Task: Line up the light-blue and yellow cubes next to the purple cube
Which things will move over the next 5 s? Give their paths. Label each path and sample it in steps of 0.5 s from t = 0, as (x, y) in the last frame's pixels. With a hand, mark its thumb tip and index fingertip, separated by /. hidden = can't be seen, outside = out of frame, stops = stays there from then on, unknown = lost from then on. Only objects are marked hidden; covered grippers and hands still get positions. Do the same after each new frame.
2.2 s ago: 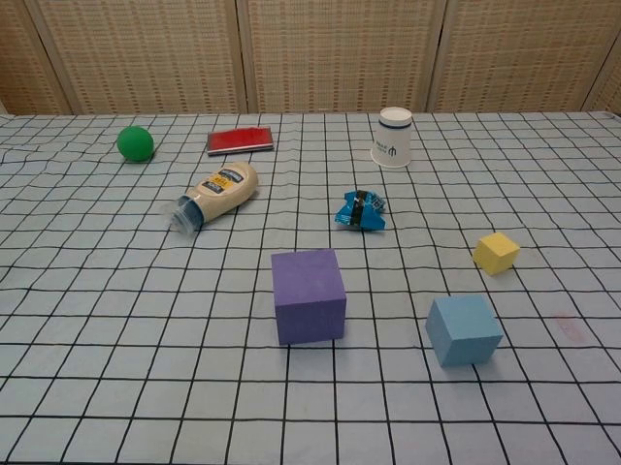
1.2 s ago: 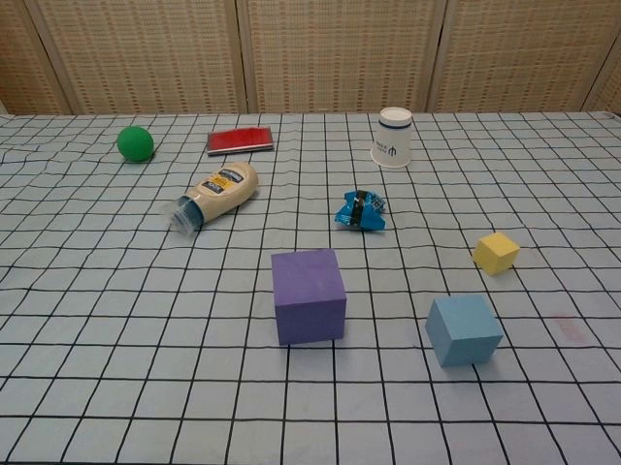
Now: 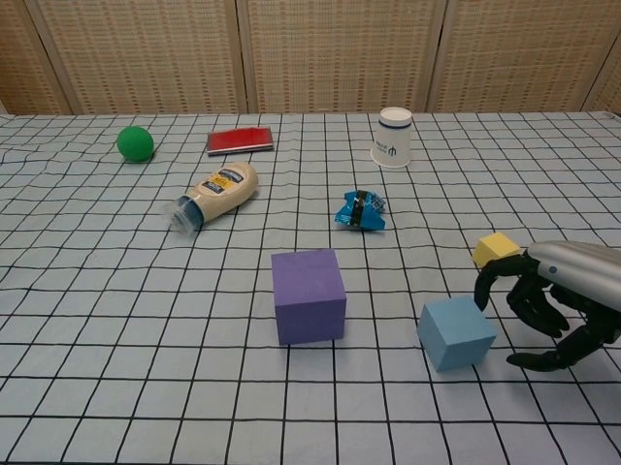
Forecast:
light-blue cube: (456, 333) (455, 334) (454, 333) (450, 330) (452, 330) (444, 310) (408, 303) (379, 302) (370, 298) stops
right robot hand: (507, 359)/(479, 310) (495, 353)/(488, 317) (492, 347)/(488, 310) (483, 354)/(450, 288) (466, 358)/(442, 299) (449, 332)/(441, 282) (410, 323)/(408, 275) (380, 322)/(380, 275) (370, 316)/(371, 270) (366, 316)/(366, 269) (372, 314)/(368, 260)

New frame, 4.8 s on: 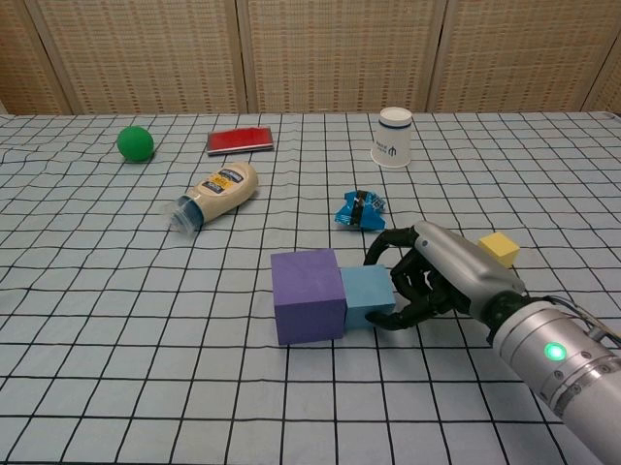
right robot hand: (366, 316)/(366, 269) (382, 311)/(372, 246) (415, 296)/(397, 231) (425, 260)/(410, 262) (416, 269)/(404, 284) (407, 273)/(394, 289) (402, 284)/(389, 300) (422, 263)/(402, 239) (464, 259)/(437, 199) (489, 260)/(464, 208) (505, 267)/(487, 227)

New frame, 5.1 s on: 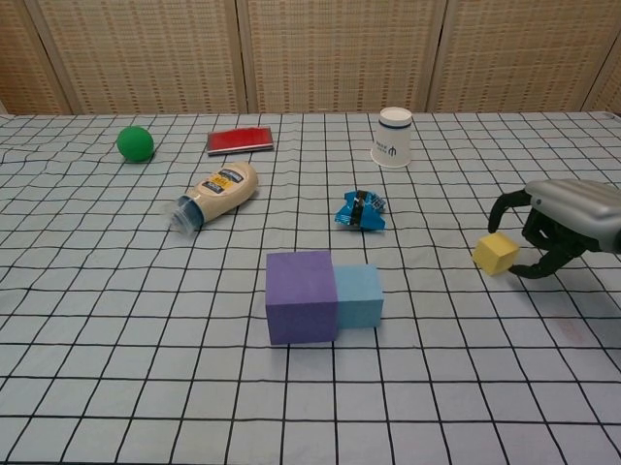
yellow cube: (496, 253) (496, 258) (475, 271) (441, 289) (420, 292) (407, 291) (401, 292) (400, 295) stops
right robot hand: (508, 268)/(492, 232) (500, 273)/(491, 241) (477, 284)/(471, 252) (443, 303)/(437, 269) (423, 306)/(416, 272) (408, 304)/(404, 271) (400, 306)/(397, 272) (400, 307)/(396, 274) (404, 304)/(394, 269) (423, 295)/(412, 266) (451, 276)/(446, 282)

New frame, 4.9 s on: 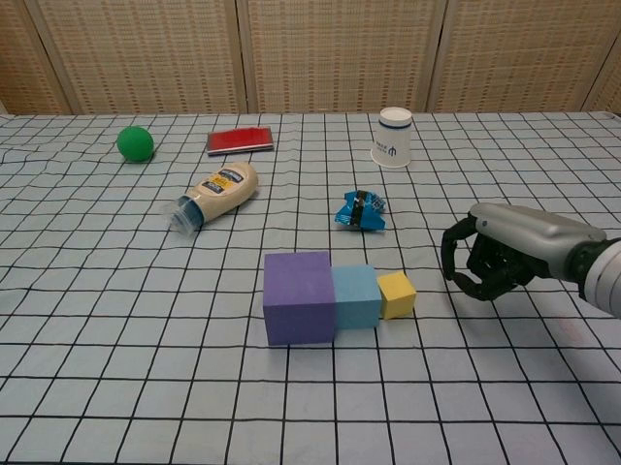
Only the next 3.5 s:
right robot hand: (453, 275)/(448, 279) (441, 279)/(438, 293) (438, 284)/(431, 300) (436, 284)/(428, 300) (435, 283)/(425, 297) (432, 291)/(415, 299) (429, 295)/(410, 303) (425, 298)/(406, 305)

